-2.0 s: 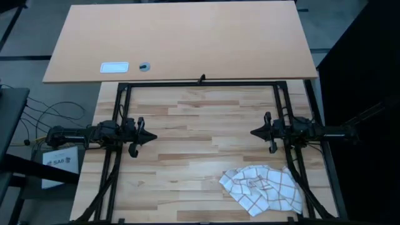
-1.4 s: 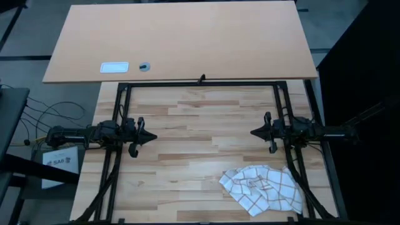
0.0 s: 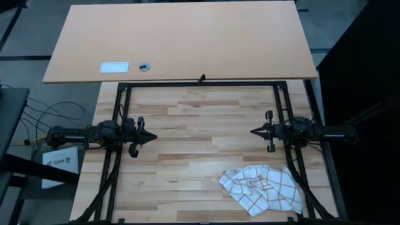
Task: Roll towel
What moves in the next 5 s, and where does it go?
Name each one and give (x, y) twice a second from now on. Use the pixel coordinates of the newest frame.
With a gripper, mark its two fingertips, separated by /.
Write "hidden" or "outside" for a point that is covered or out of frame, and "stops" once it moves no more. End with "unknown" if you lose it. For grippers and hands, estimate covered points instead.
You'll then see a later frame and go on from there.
white checkered towel: (263, 189) (263, 189) (263, 189) (263, 189) (263, 189) (263, 189) (263, 189) (263, 189) (256, 186) (231, 169) (199, 136)
robot's right gripper: (250, 131)/(250, 131) (254, 125)/(254, 125) (272, 117)/(272, 117) (231, 134)/(231, 134) (238, 153)/(238, 148) (230, 175)/(231, 169) (230, 168)/(231, 162) (231, 173)/(232, 167) (230, 171)/(230, 171) (201, 147)/(201, 147) (191, 111)/(191, 111)

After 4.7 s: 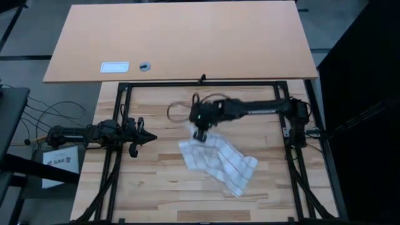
white checkered towel: (218, 159) (186, 121) (192, 124) (198, 128) (204, 131) (203, 134) (203, 136) (203, 136) stops
robot's left gripper: (157, 138)/(157, 138) (157, 137)/(157, 137) (157, 136)/(157, 136) (159, 132)/(159, 133) (169, 128)/(170, 132) (196, 130)/(195, 134) (210, 129)/(209, 133) (209, 124)/(209, 128) (208, 131)/(208, 135) (204, 128)/(204, 128) (177, 104)/(177, 104)
robot's right gripper: (196, 122)/(196, 122) (200, 99)/(200, 99) (222, 83)/(222, 83) (223, 90)/(223, 90) (204, 134)/(204, 134) (206, 149)/(206, 149) (209, 155)/(209, 155) (209, 155)/(209, 155) (210, 154)/(210, 154) (220, 143)/(220, 143) (229, 113)/(229, 113)

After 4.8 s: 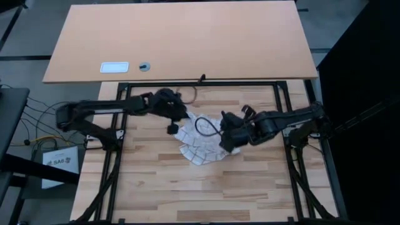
white checkered towel: (205, 139) (199, 138) (194, 137) (201, 157) (216, 175) (217, 171) (219, 170) (216, 171) (208, 175) (196, 172) (188, 156)
robot's left gripper: (190, 116)/(190, 116) (160, 89)/(160, 89) (153, 112)/(153, 112) (152, 161)/(152, 161) (159, 162)/(159, 162) (187, 156)/(186, 159) (206, 171)/(205, 177) (208, 180)/(207, 186) (200, 171)/(200, 171) (178, 156)/(178, 156) (174, 120)/(174, 120)
robot's right gripper: (227, 124)/(227, 124) (232, 98)/(232, 98) (235, 124)/(235, 124) (243, 168)/(243, 168) (237, 164)/(237, 164) (231, 138)/(231, 138) (232, 131)/(232, 131) (231, 128)/(231, 128) (236, 134)/(236, 134) (242, 146)/(242, 146) (222, 122)/(222, 122)

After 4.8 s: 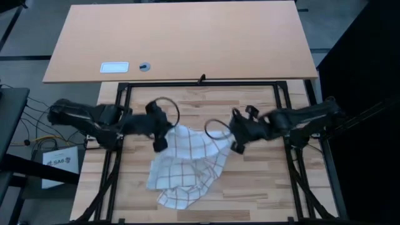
white checkered towel: (189, 163) (186, 146) (186, 141) (187, 138) (188, 136) (188, 137) (187, 141) (185, 143) stops
robot's left gripper: (175, 125)/(175, 125) (172, 107)/(172, 107) (170, 106)/(172, 109) (167, 139)/(168, 144) (164, 148)/(165, 151) (162, 151)/(162, 155) (159, 159)/(160, 163) (166, 159)/(166, 164) (171, 152)/(171, 156) stops
robot's right gripper: (231, 128)/(231, 128) (219, 107)/(219, 107) (218, 96)/(220, 93) (209, 144)/(210, 139) (216, 132)/(218, 128) (223, 119)/(225, 116) (230, 114)/(232, 112) (228, 118)/(230, 115) (206, 160)/(206, 155) (201, 170)/(201, 166) (212, 172)/(212, 172)

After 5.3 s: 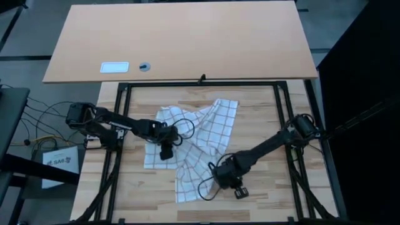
robot's left gripper: (171, 142)/(172, 146) (160, 151)/(160, 156) (154, 158)/(155, 164) (150, 155)/(150, 162) (156, 169)/(156, 169) (161, 148)/(161, 148) (155, 141)/(156, 145) (146, 151)/(150, 154) (149, 156)/(153, 159) (160, 163)/(160, 163) (157, 169)/(158, 170)
robot's right gripper: (231, 186)/(231, 186) (220, 166)/(220, 166) (212, 155)/(212, 155) (213, 156)/(213, 156) (211, 163)/(211, 163) (212, 171)/(212, 171) (216, 174)/(216, 174) (217, 172)/(217, 172) (219, 172)/(219, 172) (220, 170)/(220, 170) (220, 169)/(220, 169)

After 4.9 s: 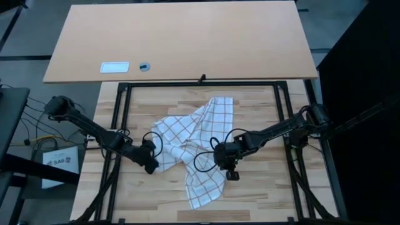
white checkered towel: (198, 148) (198, 148) (195, 153) (192, 158) (189, 163) stops
robot's left gripper: (159, 166)/(159, 166) (154, 166)/(156, 167) (161, 168)/(163, 169) (165, 185)/(165, 185) (147, 220)/(147, 220) (151, 201)/(151, 202) (166, 165)/(167, 168) (177, 149)/(179, 155) (182, 148)/(184, 153) (182, 149)/(183, 150) (181, 143)/(181, 143)
robot's right gripper: (220, 169)/(220, 169) (220, 169)/(220, 169) (220, 169)/(220, 169) (220, 164)/(220, 164) (213, 152)/(213, 152) (214, 151)/(214, 151) (212, 151)/(212, 151) (219, 152)/(219, 152) (229, 159)/(229, 159) (228, 160)/(228, 160) (213, 159)/(213, 159)

